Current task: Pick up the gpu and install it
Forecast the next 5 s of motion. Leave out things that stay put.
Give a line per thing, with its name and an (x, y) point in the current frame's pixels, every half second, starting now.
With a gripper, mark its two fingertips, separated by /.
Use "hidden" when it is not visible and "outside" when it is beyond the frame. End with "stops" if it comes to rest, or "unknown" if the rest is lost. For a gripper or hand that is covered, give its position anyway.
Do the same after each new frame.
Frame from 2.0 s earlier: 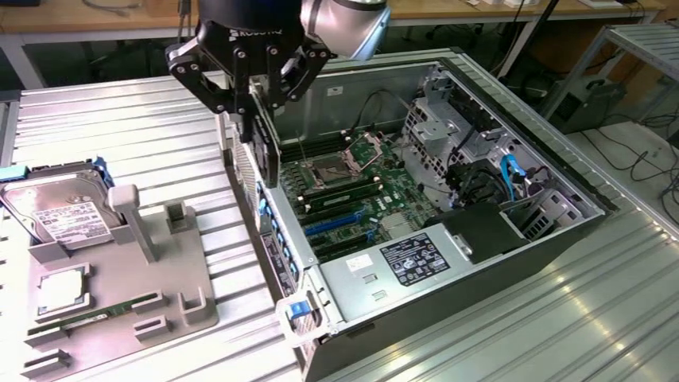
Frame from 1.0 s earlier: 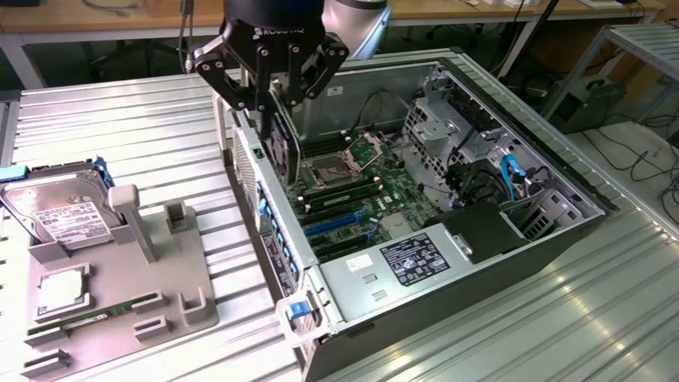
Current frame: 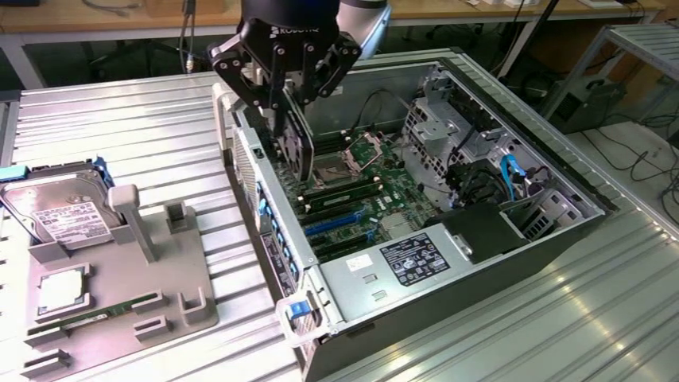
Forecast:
graphics card: (294, 131) (298, 130) (303, 129) (309, 128) (314, 127) (318, 127) (321, 126) (326, 125) (330, 125) (335, 124) (341, 123)
gripper: (295, 128)/(279, 131) (299, 127)/(283, 130) (303, 127)/(287, 130) (309, 126)/(293, 129) (314, 125)/(299, 128) (318, 124)/(303, 127) (321, 123)/(306, 126) (326, 123)/(311, 125) (330, 122)/(315, 125) (335, 121)/(320, 124) (340, 120)/(326, 123)

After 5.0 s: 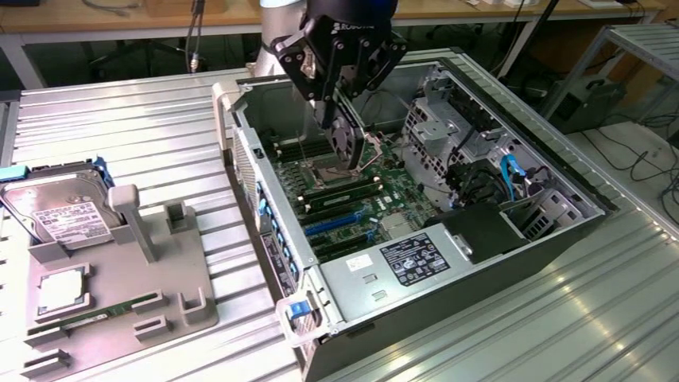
graphics card: (341, 123) (349, 122) (361, 119) (377, 117) (388, 115) (399, 112) (409, 111) stops
gripper: (340, 120)/(326, 123) (346, 119)/(332, 122) (359, 117)/(345, 120) (376, 114)/(363, 117) (387, 112)/(374, 115) (399, 110)/(387, 113) (411, 108)/(399, 111) stops

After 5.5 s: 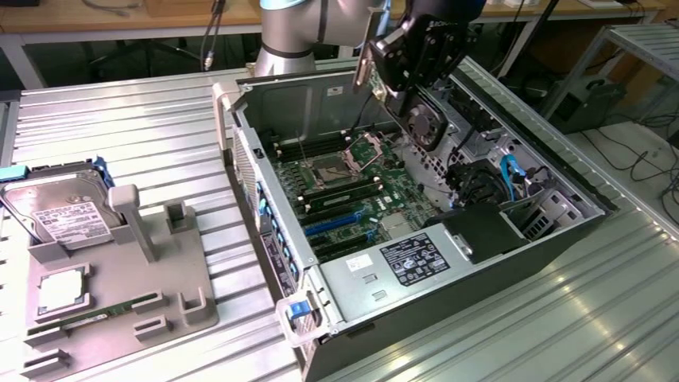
graphics card: (410, 108) (409, 108) (408, 107) (407, 106) (406, 104) (405, 103) (404, 102) (402, 101) (401, 100) stops

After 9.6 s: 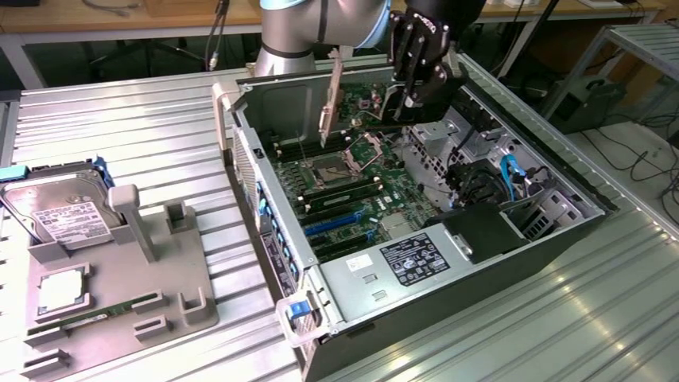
graphics card: (387, 102) (387, 103) (387, 104) (387, 105) (386, 109) (384, 113) (382, 118) (379, 125) (376, 132) (372, 139) (366, 145)
gripper: (396, 107)/(402, 117) (396, 108)/(402, 117) (398, 109)/(405, 118) (398, 110)/(405, 119) (397, 110)/(404, 120) (396, 114)/(403, 124) (394, 120)/(400, 130) (390, 128)/(396, 137) (388, 133)/(394, 143) (384, 139)/(390, 148) (377, 145)/(383, 154)

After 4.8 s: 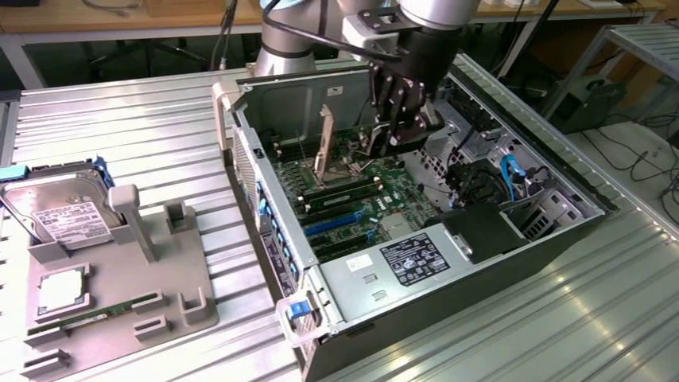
graphics card: (369, 142) (362, 149) (356, 156) (350, 163) (346, 169) (344, 177) (341, 182) (341, 186) (342, 190) stops
gripper: (382, 142)/(388, 151) (370, 149)/(376, 158) (364, 156)/(370, 165) (357, 162)/(363, 172) (354, 168)/(359, 177) (353, 176)/(358, 185) (349, 181)/(354, 190) (346, 184)/(351, 194) (350, 188)/(355, 197) (350, 191)/(355, 201) (349, 194)/(354, 203)

